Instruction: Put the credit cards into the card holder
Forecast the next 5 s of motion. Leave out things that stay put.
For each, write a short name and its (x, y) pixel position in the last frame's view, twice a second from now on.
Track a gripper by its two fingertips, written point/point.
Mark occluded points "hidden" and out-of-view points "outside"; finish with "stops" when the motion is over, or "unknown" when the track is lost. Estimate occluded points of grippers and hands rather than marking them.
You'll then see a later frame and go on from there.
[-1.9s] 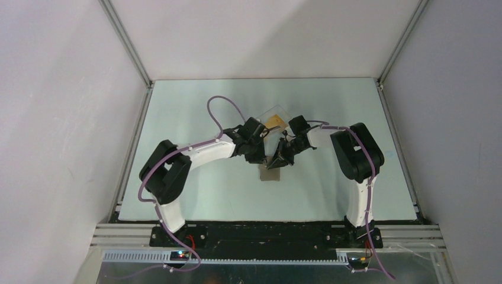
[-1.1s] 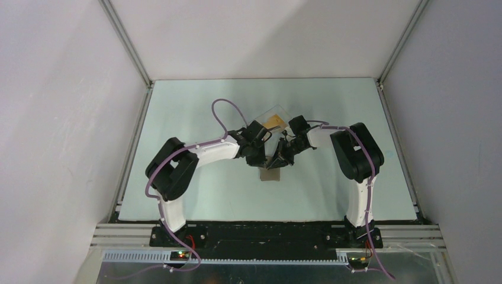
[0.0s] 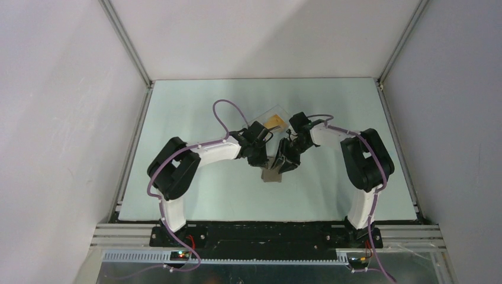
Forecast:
robot's left gripper: (266, 166)/(267, 166) (266, 166)/(267, 166) (265, 166)/(269, 165) (255, 160)/(261, 159) (248, 164)/(257, 162) (250, 165)/(258, 163) (251, 163)/(260, 161) (253, 165)/(262, 163) (254, 166)/(263, 164) (250, 169)/(259, 165) (250, 166)/(258, 163)

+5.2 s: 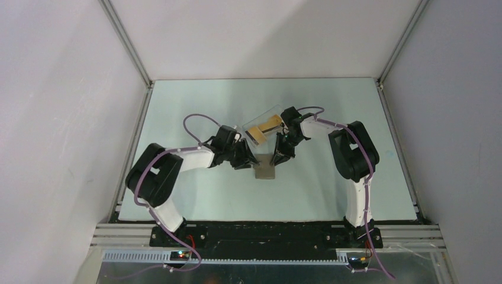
robot's right gripper: (272, 164)/(273, 165) (272, 164)/(273, 165) (272, 164)/(273, 165) (269, 163)/(276, 166) (268, 167)/(277, 172) (266, 166)/(275, 171) (264, 165)/(273, 170) (263, 165)/(273, 170) (262, 166)/(272, 171) (261, 166)/(271, 171) (268, 163)/(275, 165)

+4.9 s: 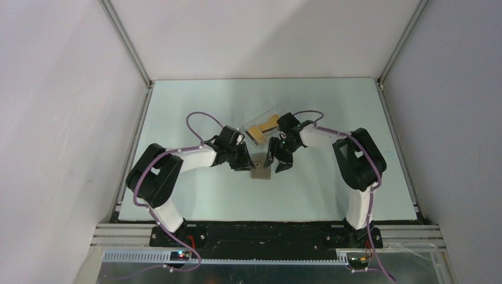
robot's right gripper: (265, 167)/(276, 171) (265, 161)/(265, 161) (258, 164)/(258, 164) (257, 165)/(257, 165) (256, 166)/(256, 166) (255, 155)/(255, 155) (258, 160)/(258, 160) (257, 162)/(257, 162) (257, 164)/(257, 164) (261, 153)/(268, 156) (271, 166)/(285, 176)

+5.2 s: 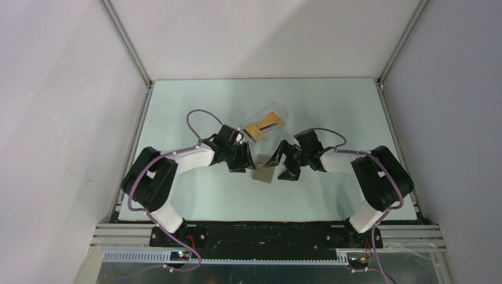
robot's left gripper: (246, 170)/(255, 168) (249, 168)/(257, 166) (249, 167)/(257, 166) (249, 167)/(257, 166) (249, 167)/(256, 166) (249, 168)/(256, 166) (249, 167)/(257, 166) (247, 166)/(256, 165) (247, 166)/(256, 164) (248, 166)/(256, 165) (240, 158)/(250, 157)
robot's right gripper: (265, 166)/(278, 177) (260, 164)/(271, 174) (268, 165)/(276, 171) (259, 168)/(263, 170) (259, 166)/(261, 167) (259, 165)/(261, 166) (260, 163)/(260, 164) (260, 164)/(260, 164) (259, 164)/(259, 164) (259, 165)/(259, 165) (253, 168)/(253, 168)

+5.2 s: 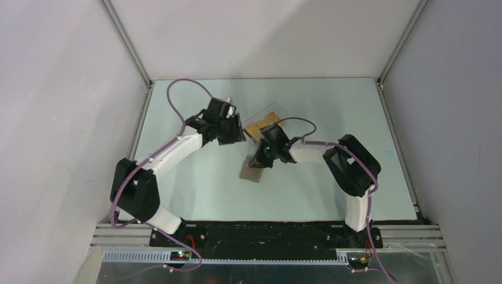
taupe card holder: (253, 169) (252, 169) (252, 169) (252, 169) (256, 175) (271, 184) (272, 183) (271, 182) (269, 181) stops
robot's left gripper: (235, 142)/(245, 140) (222, 146)/(233, 144) (225, 159)/(236, 157) (236, 171)/(246, 170) (229, 169)/(238, 166) (230, 168)/(240, 165) (245, 174)/(255, 172) (254, 174)/(263, 171) (252, 177)/(262, 175) (249, 179)/(259, 176) (248, 176)/(254, 174)
robot's right gripper: (252, 169)/(252, 169) (251, 170)/(251, 170) (252, 171)/(252, 171) (252, 171)/(252, 171) (254, 178)/(255, 179) (259, 182)/(269, 185) (268, 170)/(281, 175) (280, 182)/(293, 188) (275, 181)/(281, 185) (275, 182)/(278, 184) (272, 176)/(282, 180)

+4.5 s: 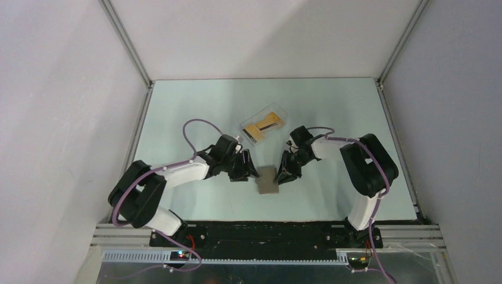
robot's right gripper: (275, 182)/(278, 184) (273, 174)/(283, 179) (267, 174)/(273, 176) (266, 176)/(271, 179) (265, 177)/(270, 179) (260, 179)/(264, 181) (261, 181)/(263, 182) (258, 181)/(262, 182) stops

